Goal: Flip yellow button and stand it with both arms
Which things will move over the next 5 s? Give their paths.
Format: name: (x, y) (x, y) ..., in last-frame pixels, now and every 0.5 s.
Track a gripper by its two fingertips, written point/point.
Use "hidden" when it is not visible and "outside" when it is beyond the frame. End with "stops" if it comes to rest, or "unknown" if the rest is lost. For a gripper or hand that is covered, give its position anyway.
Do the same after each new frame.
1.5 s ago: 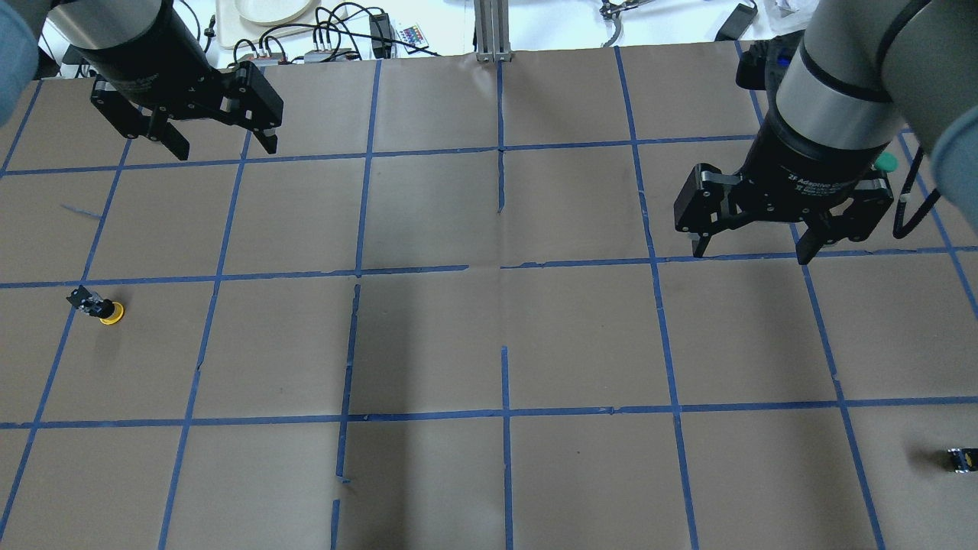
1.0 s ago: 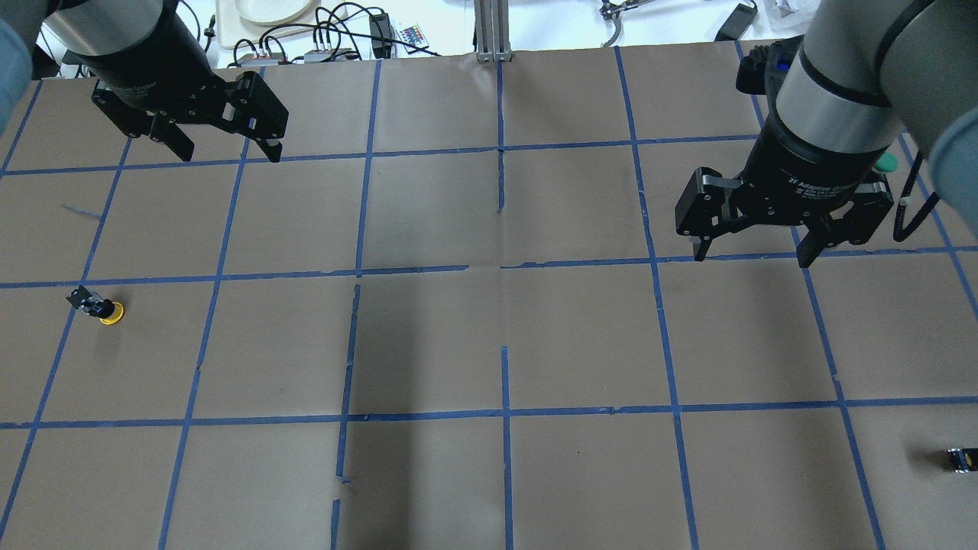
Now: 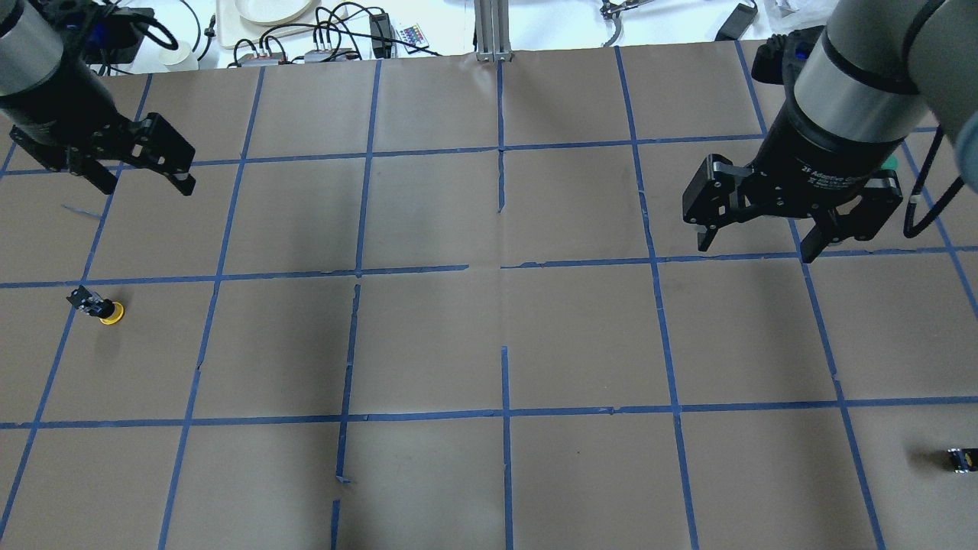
yellow push button: (96, 307) (96, 307) (96, 307) (96, 307) (96, 307) (96, 307) (96, 307) (96, 307) (102, 306) (141, 298) (180, 291)
robot's left gripper: (114, 190)/(187, 191) (64, 199)/(121, 214) (41, 216)/(76, 244) (59, 236)/(85, 272) (73, 265)/(99, 299) (72, 275)/(100, 308) (65, 291)/(91, 323) (69, 295)/(93, 324) (75, 299)/(92, 320) (70, 295)/(82, 310) (86, 286)/(98, 302)

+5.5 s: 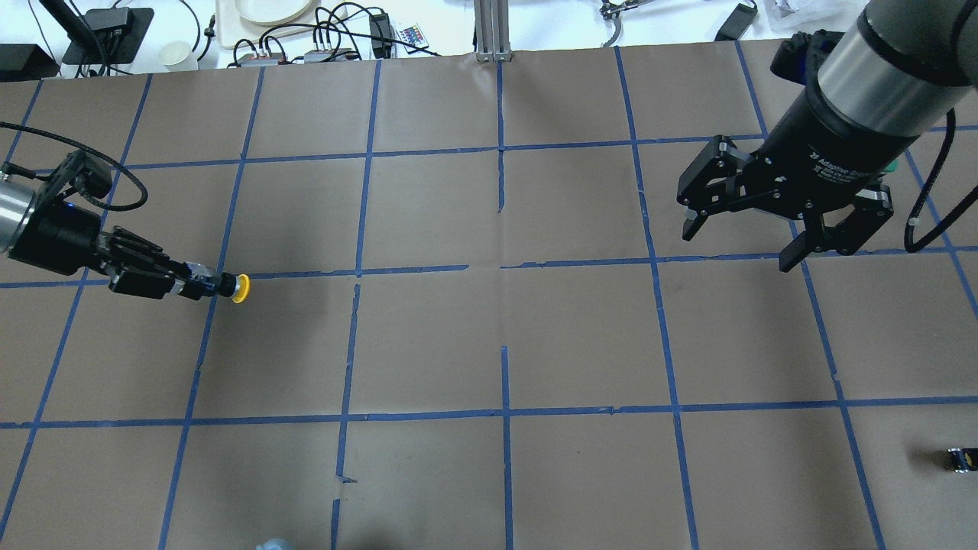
yellow push button: (215, 284) (311, 251) (418, 194) (499, 162) (519, 177) (539, 192) (546, 198) (546, 204) stops
robot's left gripper: (196, 281)/(201, 294) (297, 257)/(296, 261) (421, 204)/(420, 198) (496, 176)/(496, 165) (528, 195)/(529, 184) (533, 216)/(534, 204) (533, 219)/(534, 207) (534, 225)/(535, 212) stops
robot's right gripper: (691, 235)/(780, 263) (660, 174)/(720, 246) (617, 141)/(648, 234) (591, 123)/(604, 218) (592, 111)/(598, 203) (602, 158)/(619, 245) (594, 169)/(615, 258) (581, 161)/(605, 253) (561, 168)/(587, 261) (559, 174)/(583, 260) (557, 195)/(569, 238)

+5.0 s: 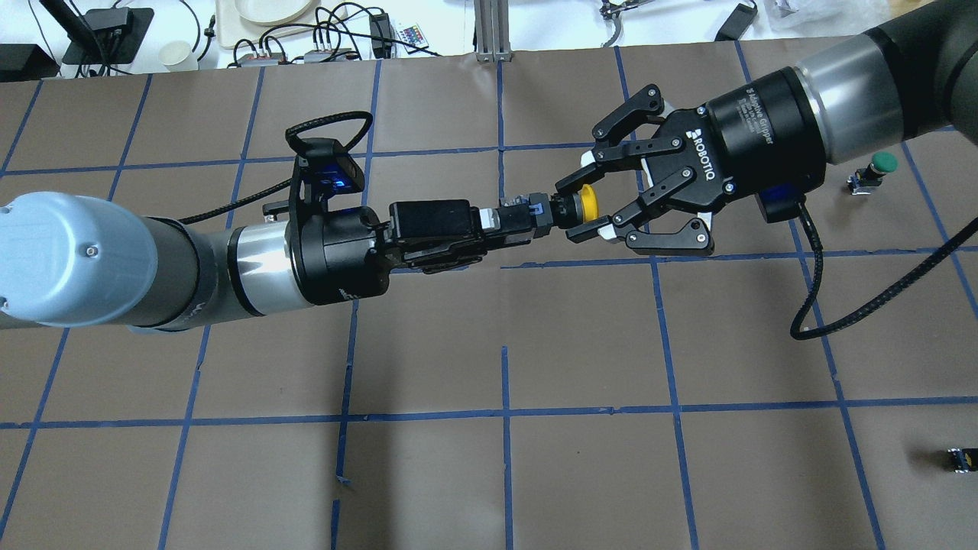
yellow push button: (549, 211) (549, 211) (555, 210) (620, 222) (728, 256) (827, 258) (874, 254) (899, 252) (919, 253) (911, 264) (904, 269)
robot's left gripper: (534, 229)/(535, 217) (533, 231)/(535, 218) (513, 235)/(512, 203) (419, 243)/(425, 202) (308, 262)/(352, 240) (262, 223)/(324, 212) (249, 185)/(323, 181) (244, 175)/(320, 170) (238, 169)/(315, 160) stops
robot's right gripper: (558, 195)/(569, 237) (558, 193)/(569, 234) (561, 192)/(572, 233) (620, 186)/(634, 227) (724, 234)/(753, 264) (825, 244)/(857, 247) (875, 230)/(900, 219) (914, 239)/(929, 219) (925, 254)/(933, 233) (916, 266)/(920, 245) (910, 271)/(912, 250)

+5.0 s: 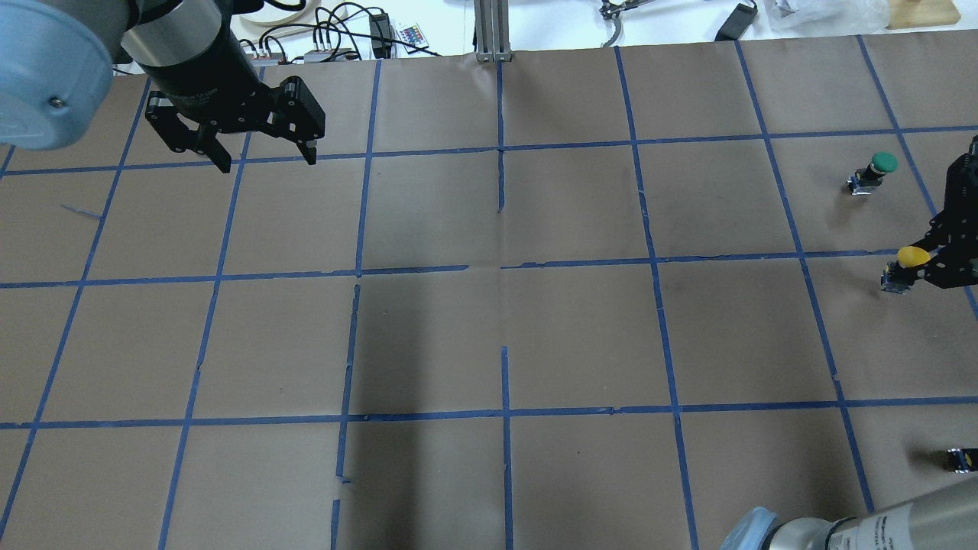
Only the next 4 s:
robot's left gripper: (230, 168)/(309, 160) (216, 178)/(297, 171) (223, 187)/(302, 180) (221, 181)/(301, 175) (217, 178)/(298, 173) (212, 167)/(293, 165) stops
robot's right gripper: (909, 272)/(911, 251) (908, 279)/(911, 259) (916, 288)/(922, 246) (945, 258)/(969, 216) (897, 228)/(957, 216) (788, 217)/(866, 231) (725, 226)/(814, 241) (725, 232)/(820, 246) (712, 247)/(803, 260)

